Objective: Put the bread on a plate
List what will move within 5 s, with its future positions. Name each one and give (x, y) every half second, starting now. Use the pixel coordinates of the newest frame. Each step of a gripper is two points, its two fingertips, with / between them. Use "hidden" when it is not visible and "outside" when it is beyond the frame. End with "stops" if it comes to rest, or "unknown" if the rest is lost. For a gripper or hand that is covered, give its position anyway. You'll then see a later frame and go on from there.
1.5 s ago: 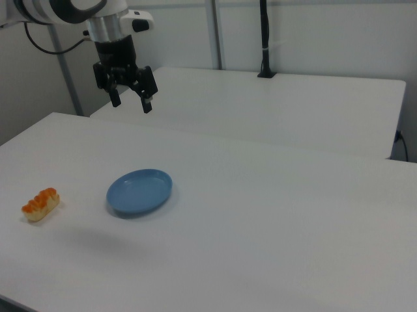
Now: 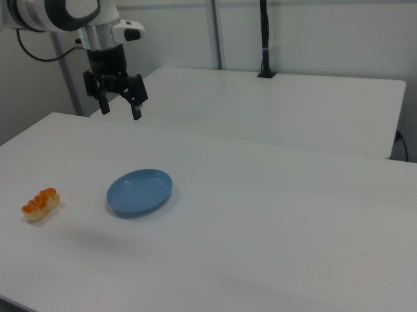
orange-topped bread: (41, 205) (41, 205) (41, 205) (41, 205) (41, 205) (41, 205) (41, 205) (41, 205) (49, 196) (64, 179) (80, 161)
gripper: (138, 119)/(109, 114) (137, 122)/(108, 117) (107, 127)/(80, 119) (60, 151)/(38, 141) (38, 180)/(13, 174) (42, 189)/(20, 184) (46, 202)/(26, 197) (46, 207)/(26, 203) (44, 210)/(33, 208) (45, 201)/(37, 200) (73, 172)/(66, 169)

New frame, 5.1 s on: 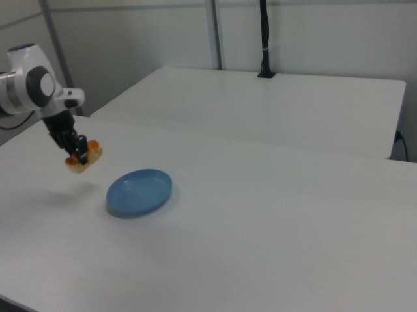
orange-topped bread: (84, 157) (116, 149) (130, 152) (134, 163) (137, 173) (135, 180) (133, 186) stops
gripper: (88, 162)/(81, 159) (124, 154)/(118, 152) (134, 155)/(127, 154) (138, 165)/(131, 163) (137, 183)/(131, 181) (135, 189)/(127, 186) (140, 186)/(122, 178) (143, 141)/(124, 136) (156, 109)/(127, 107) (167, 111)/(139, 108) (168, 110)/(140, 107)

